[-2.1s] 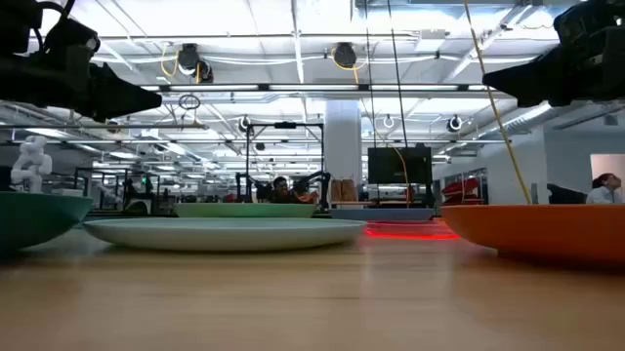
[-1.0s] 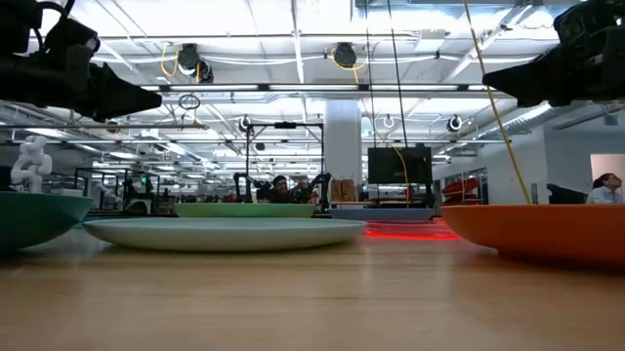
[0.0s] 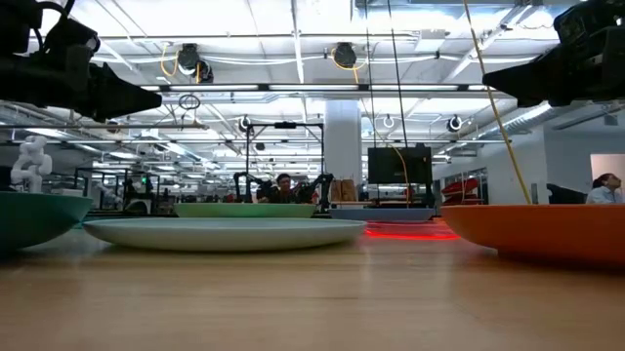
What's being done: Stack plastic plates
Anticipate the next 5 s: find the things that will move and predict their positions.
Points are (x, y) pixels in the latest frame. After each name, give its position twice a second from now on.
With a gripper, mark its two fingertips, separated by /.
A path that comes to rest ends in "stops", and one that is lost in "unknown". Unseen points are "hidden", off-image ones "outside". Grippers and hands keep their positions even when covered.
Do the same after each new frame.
robot's left gripper: (161, 105)/(161, 101) (161, 105)/(161, 101) (161, 104)/(161, 101) (161, 91)/(162, 89) (161, 81)/(162, 80) (161, 90)/(162, 90) stops
robot's right gripper: (486, 91)/(485, 91) (486, 91)/(485, 91) (485, 66)/(485, 66) (478, 47)/(477, 48) (405, 62)/(405, 62) (349, 100)/(350, 100) (302, 145)/(303, 145) (302, 185)/(306, 185) (296, 186)/(310, 190) (291, 183)/(304, 186) (295, 206)/(308, 207)

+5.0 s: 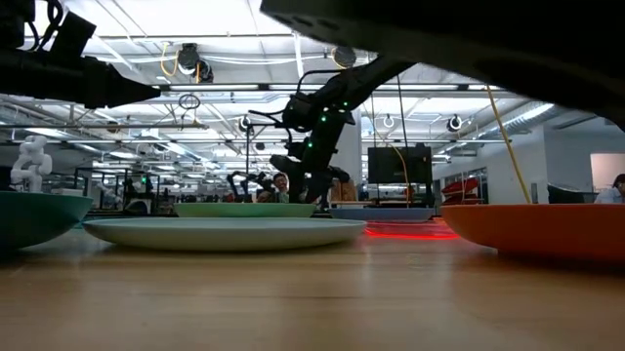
light green plate: (245, 213) (245, 213) (240, 213) (240, 181) (235, 159) (223, 150) (211, 140) (220, 171) (229, 201) (229, 211) (228, 213)
robot's left gripper: (157, 94)/(160, 94) (157, 95)/(160, 96) (157, 95)/(160, 96) (157, 95)/(160, 96) (157, 97)/(160, 96) (157, 97)/(160, 96) (157, 97)/(160, 96) (157, 97)/(160, 96) (157, 97)/(160, 96) (157, 96)/(160, 95) (151, 54)/(150, 47)
robot's right gripper: (295, 206)/(308, 207) (293, 213)/(305, 214) (295, 212)/(295, 212) (293, 189)/(293, 189) (292, 127)/(292, 128) (283, 105)/(283, 106) (269, 153)/(269, 153) (275, 181)/(275, 182) (278, 187)/(278, 187) (275, 185)/(281, 189) (283, 122)/(285, 128)

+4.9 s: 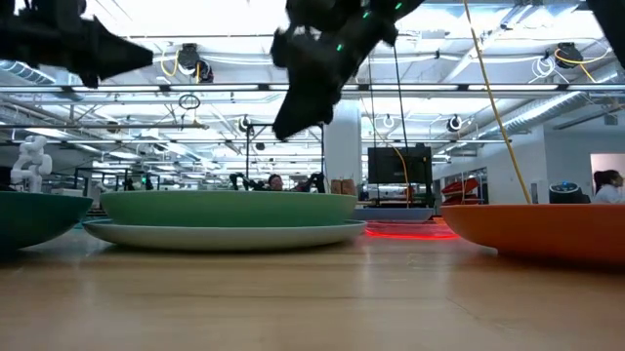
robot's left gripper: (153, 61)/(153, 56) (159, 38)/(156, 28) (170, 78)/(167, 64) (105, 117)/(100, 111) (49, 152)/(35, 150) (42, 157)/(25, 155) (56, 158)/(32, 156) (52, 180)/(23, 179) (36, 212)/(3, 214) (30, 224)/outside (1, 225)/outside
robot's right gripper: (277, 132)/(281, 139) (322, 101)/(320, 106) (366, 61)/(362, 66) (372, 42)/(368, 47) (374, 48)/(370, 53) stops

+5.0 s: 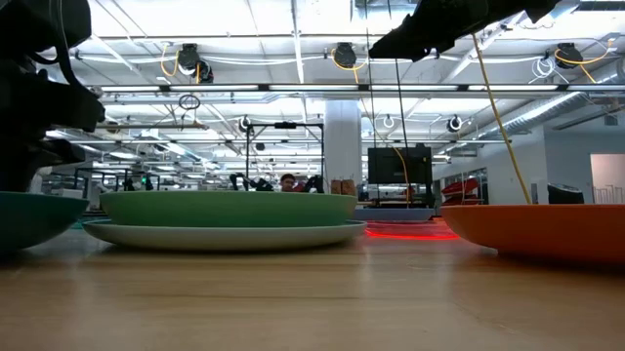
dark green plate: (27, 221) (21, 177) (52, 58) (130, 59) (172, 110) (214, 160) (224, 174) (229, 190) stops
robot's left gripper: (1, 225)/outside outside (54, 93)/(53, 93) (164, 107)/(164, 106) (194, 141)/(194, 140) (197, 158)/(197, 157) (197, 159)/(198, 158) (194, 160)/(199, 155) (205, 153)/(207, 147) (233, 86)/(234, 86) (194, 43)/(200, 46)
robot's right gripper: (373, 48)/(369, 53) (373, 47)/(369, 54) (373, 47)/(369, 53) (376, 53)/(372, 58) (377, 60)/(373, 65) (377, 65)/(374, 70) (377, 65)/(374, 70) (377, 65)/(374, 70) (377, 65)/(374, 70) (368, 74)/(371, 80) (333, 102)/(338, 106)

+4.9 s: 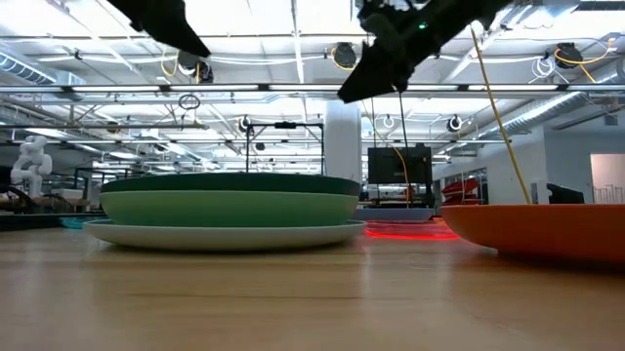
blue plate: (382, 215) (382, 215) (382, 215) (382, 215) (382, 215) (378, 215) (332, 164) (281, 129) (260, 121) (251, 139) (246, 169)
robot's left gripper: (204, 52)/(209, 54) (152, 55)/(161, 58) stops
robot's right gripper: (339, 98)/(343, 102) (327, 134)/(334, 136) (339, 176)/(347, 177) (343, 192)/(350, 191) (357, 221)/(361, 217) (359, 218)/(359, 218) (324, 163)/(324, 163) (278, 115)/(278, 115) (269, 87)/(269, 88) (257, 129)/(257, 129) (255, 127)/(256, 130)

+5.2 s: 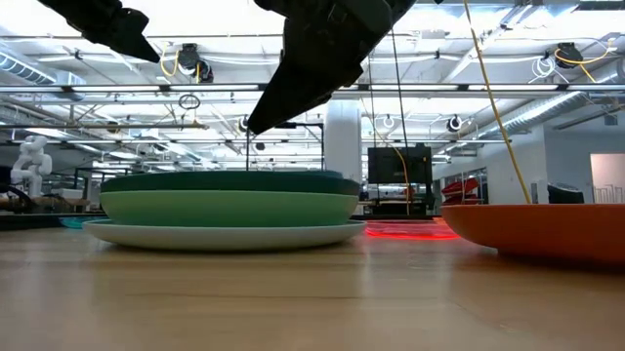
opaque orange plate: (555, 233) (555, 233) (555, 233) (555, 232) (555, 231) (555, 229) (546, 234) (515, 169) (433, 95) (312, 104) (263, 135)
robot's right gripper: (256, 127)/(257, 131) (362, 118)/(358, 123) (470, 122)/(455, 125) (528, 171)/(519, 172) (531, 207)/(521, 205) (514, 214)/(506, 211) (505, 221)/(503, 221) (495, 172)/(495, 172) (420, 111)/(420, 111) (338, 121)/(338, 121) (305, 149)/(306, 149)

